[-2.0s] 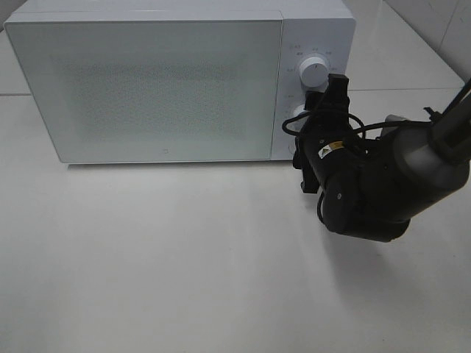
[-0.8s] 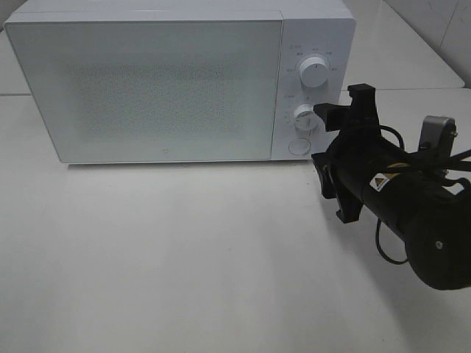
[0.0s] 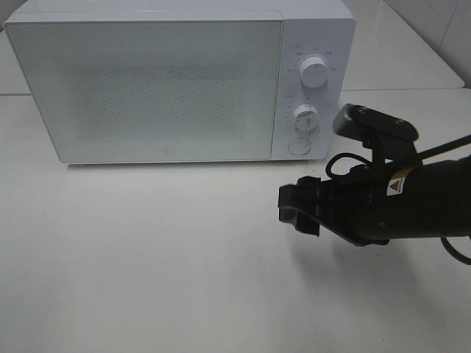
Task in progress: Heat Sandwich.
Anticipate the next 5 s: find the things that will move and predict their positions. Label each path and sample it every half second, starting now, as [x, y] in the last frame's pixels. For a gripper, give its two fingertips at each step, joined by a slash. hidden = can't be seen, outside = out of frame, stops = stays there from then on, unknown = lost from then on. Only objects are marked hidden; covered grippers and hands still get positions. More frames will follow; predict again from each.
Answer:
black robot gripper: [283, 206]/[303, 189] [346, 275]/[365, 240] outside outside outside outside outside outside outside outside [384, 125]/[407, 99]

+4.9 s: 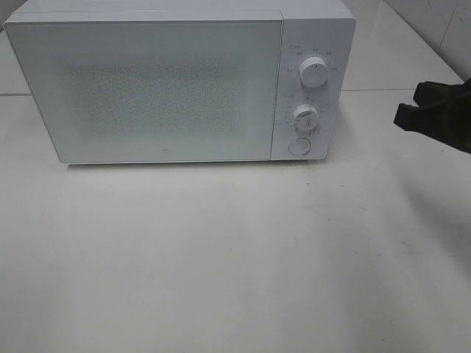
white microwave door: [153, 90] [153, 90] [153, 90] [153, 90] [153, 90] [153, 90] [153, 90] [153, 90] [153, 90] [153, 90] [126, 122]
black robot gripper: [397, 118]/[418, 92] [335, 152]/[365, 127] [287, 179]/[322, 157] [300, 174]/[322, 162] [312, 168]/[322, 166] [318, 162]/[319, 168] [302, 153]/[302, 158] [296, 146]/[296, 151] stops

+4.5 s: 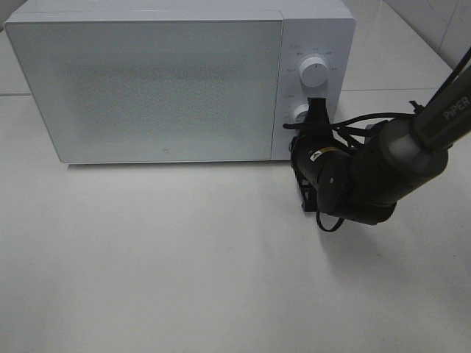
white microwave door: [153, 90] [126, 122] [98, 154] [81, 171] stops
black robot gripper: [297, 144]/[297, 149] [297, 144]/[297, 149] [297, 144]/[297, 149] [297, 142]/[297, 148] [296, 144]/[296, 150] [291, 159]/[290, 165] [292, 182]/[291, 189] [303, 201]/[305, 206] [315, 219]/[319, 224] [320, 231]/[329, 221] [325, 242]/[338, 218]

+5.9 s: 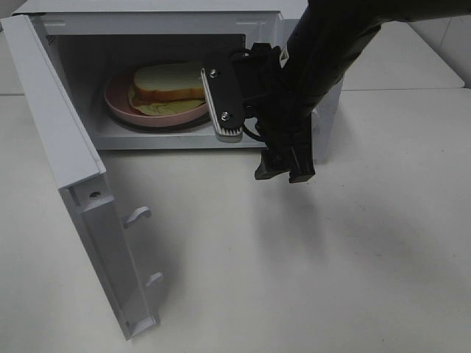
pink plate: [163, 96] [163, 96] [163, 96] [163, 96] [163, 96] [163, 96] [164, 96] [169, 95] [174, 95] [176, 100] [177, 106]
sandwich: [171, 88] [171, 88] [171, 88] [171, 88] [171, 88] [171, 88] [172, 88] [178, 88] [182, 89] [183, 94] [183, 99]
black robot gripper: [257, 176]/[266, 153] [220, 156]/[225, 135] [198, 148]/[202, 128] [184, 140]/[187, 118] [179, 134]/[181, 112] [178, 132]/[181, 111] [179, 130]/[181, 111] [181, 127]/[182, 115] [184, 127]/[184, 119] [185, 133]/[186, 127] [188, 139]/[189, 133]

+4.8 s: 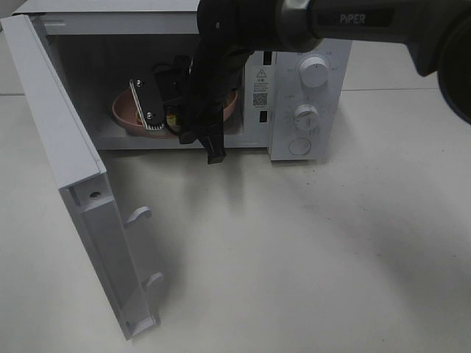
pink plate: [175, 107] [177, 107] [178, 109] [195, 115] [237, 134] [294, 158] [354, 182] [415, 186] [459, 178] [470, 179] [470, 184]
sandwich: [182, 100] [184, 101] [187, 103] [203, 111] [243, 129] [300, 151] [363, 176] [423, 181] [461, 175] [470, 173] hidden
black robot gripper: [184, 140]/[185, 134] [199, 141]/[201, 134] [221, 145]/[223, 138] [245, 155]/[247, 147] [286, 182]/[286, 172] [339, 222]/[334, 208] [394, 260]/[384, 242] [445, 262]/[439, 245] [470, 242]/[470, 228] [470, 231]/[470, 219] [470, 227]/[470, 216]

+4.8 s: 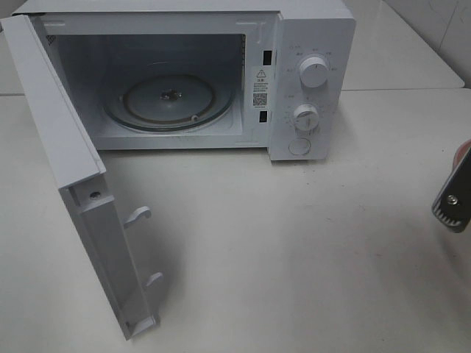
pink plate: [470, 184] hidden hidden hidden hidden [470, 234] [470, 240] [470, 242] [470, 239] stops
black robot gripper: [470, 224]/[470, 213] [470, 231]/[470, 220] [470, 219]/[470, 208] [470, 203]/[470, 192] [465, 211]/[467, 201] [455, 233]/[461, 223] [446, 243]/[453, 234] [437, 248]/[451, 236] [420, 238]/[443, 228] [408, 225]/[438, 220] [419, 218]/[453, 224]

